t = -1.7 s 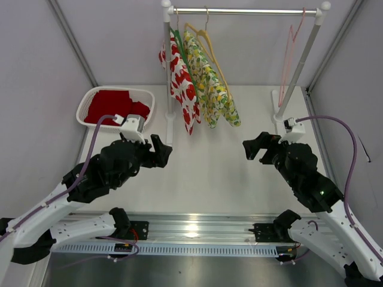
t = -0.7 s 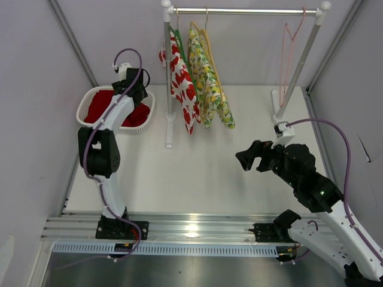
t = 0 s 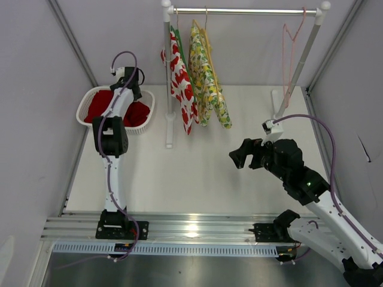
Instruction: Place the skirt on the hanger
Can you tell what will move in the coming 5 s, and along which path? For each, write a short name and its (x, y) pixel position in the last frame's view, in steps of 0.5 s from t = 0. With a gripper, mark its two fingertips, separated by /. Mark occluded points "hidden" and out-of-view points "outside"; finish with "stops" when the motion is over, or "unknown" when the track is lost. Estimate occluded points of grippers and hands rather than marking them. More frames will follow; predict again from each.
red skirt: (115, 109) (115, 109) (119, 108) (126, 108) (128, 107) (132, 112) (137, 117) (150, 145) (159, 169) (157, 171) (155, 171)
white plastic basket: (116, 109) (116, 109) (118, 108) (123, 106) (123, 106) hidden hidden hidden (123, 106) stops
robot's left gripper: (121, 104)/(133, 99) (127, 109)/(128, 108) (122, 96)/(122, 96) (126, 94)/(126, 94) (130, 83)/(130, 83) (124, 56)/(124, 56) (115, 47)/(115, 47) (161, 120)/(161, 120) (172, 151)/(172, 151) (156, 176)/(156, 176) (153, 179)/(153, 179)
robot's right gripper: (230, 153)/(249, 150) (230, 154)/(248, 150) (229, 154)/(247, 150) (230, 154)/(247, 150) (227, 154)/(244, 150) (224, 154)/(241, 151) (224, 154)/(242, 151) (224, 154)/(242, 151) (215, 167)/(232, 164) (198, 170)/(213, 168) (186, 157)/(197, 158)

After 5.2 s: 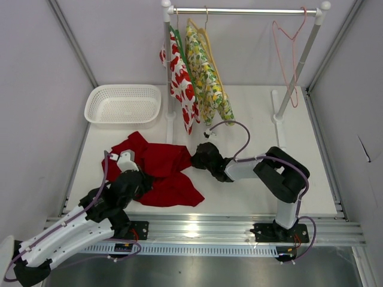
red skirt: (154, 172) (179, 170) (197, 160) (201, 171) (203, 174) (201, 174) (199, 173) (199, 173) (199, 172) (199, 171) (202, 166)
robot's left gripper: (153, 177)/(153, 177) (157, 156)/(157, 156) (163, 141)/(163, 141) (170, 181)/(170, 181) (170, 175)/(176, 174) (171, 180)/(181, 181) (174, 181)/(185, 185) (171, 191)/(184, 198) (168, 189)/(180, 194) (173, 184)/(183, 190) (175, 178)/(176, 178)
robot's right gripper: (192, 159)/(192, 159) (227, 144)/(227, 144) (251, 130)/(251, 130) (241, 182)/(241, 182) (235, 187)/(238, 187) (231, 185)/(236, 186) (226, 183)/(233, 184) (227, 183)/(235, 184) (229, 181)/(237, 182) (230, 180)/(240, 181) (234, 176)/(248, 179)

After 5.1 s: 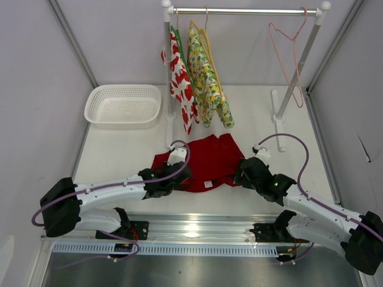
red skirt: (202, 165) (204, 162) (205, 162) (205, 164) (201, 175) (199, 175) (195, 175) (195, 177) stops
robot's left gripper: (176, 176)/(176, 176) (181, 173)/(182, 173) (187, 174)/(187, 174) (192, 174)/(193, 174) (196, 160)/(196, 160) (194, 150)/(194, 150) (192, 146)/(192, 146) (191, 156)/(191, 156) (191, 158)/(191, 158) (193, 167)/(193, 167) (188, 174)/(190, 171)
robot's right gripper: (234, 176)/(249, 179) (232, 174)/(246, 176) (231, 176)/(242, 178) (244, 172)/(245, 172) (245, 165)/(245, 165) (237, 160)/(238, 161) (241, 149)/(241, 149) (247, 164)/(252, 168) (247, 162)/(255, 165) (219, 171)/(227, 171) (209, 175)/(218, 175)

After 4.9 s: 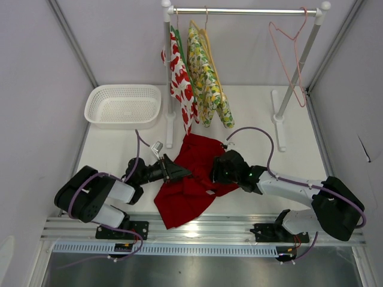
robot's left gripper: (189, 174)/(191, 171) (179, 153)/(183, 156) (185, 179)/(193, 184) (183, 181)/(187, 183) (177, 177)/(177, 177) (183, 172)/(183, 172) stops
robot's right gripper: (210, 176)/(218, 176) (207, 171)/(216, 171) (204, 167)/(212, 167) (205, 164)/(212, 163) (208, 159)/(217, 159) (224, 134)/(238, 133) (296, 50)/(312, 53) (294, 48)/(309, 50) (282, 40)/(297, 41) (283, 38)/(292, 38) (289, 33)/(290, 33)

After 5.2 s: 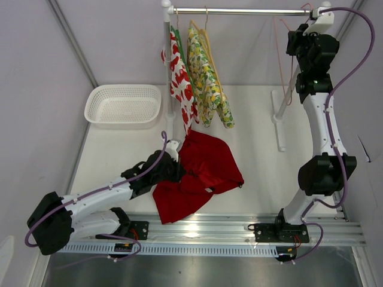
pink wire hanger: (288, 53) (293, 62) (281, 130) (250, 186) (244, 200) (238, 197) (236, 196) (237, 199) (236, 198) stops
robot's right gripper: (291, 32)/(292, 32) (299, 38)/(300, 38) (285, 106)/(286, 106) (246, 165)/(246, 165) (234, 182)/(234, 182) (233, 177)/(234, 177) (233, 177)/(233, 178) (235, 180)/(235, 180) (234, 180)/(234, 180) (232, 179)/(232, 179) (230, 182)/(231, 182)

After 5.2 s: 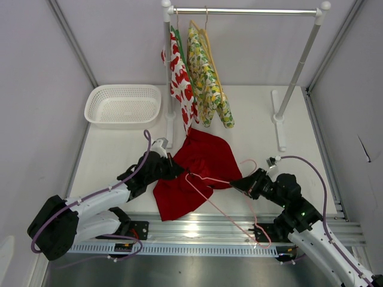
pink wire hanger: (233, 200) (234, 201) (233, 195) (232, 196) (232, 196) (232, 196) (231, 194) stops
robot's right gripper: (230, 183)/(230, 183) (230, 185)/(230, 185) (232, 177)/(232, 177) (231, 178)/(231, 178) (232, 179)/(232, 180) (232, 179)/(232, 180) (232, 177)/(232, 177) stops

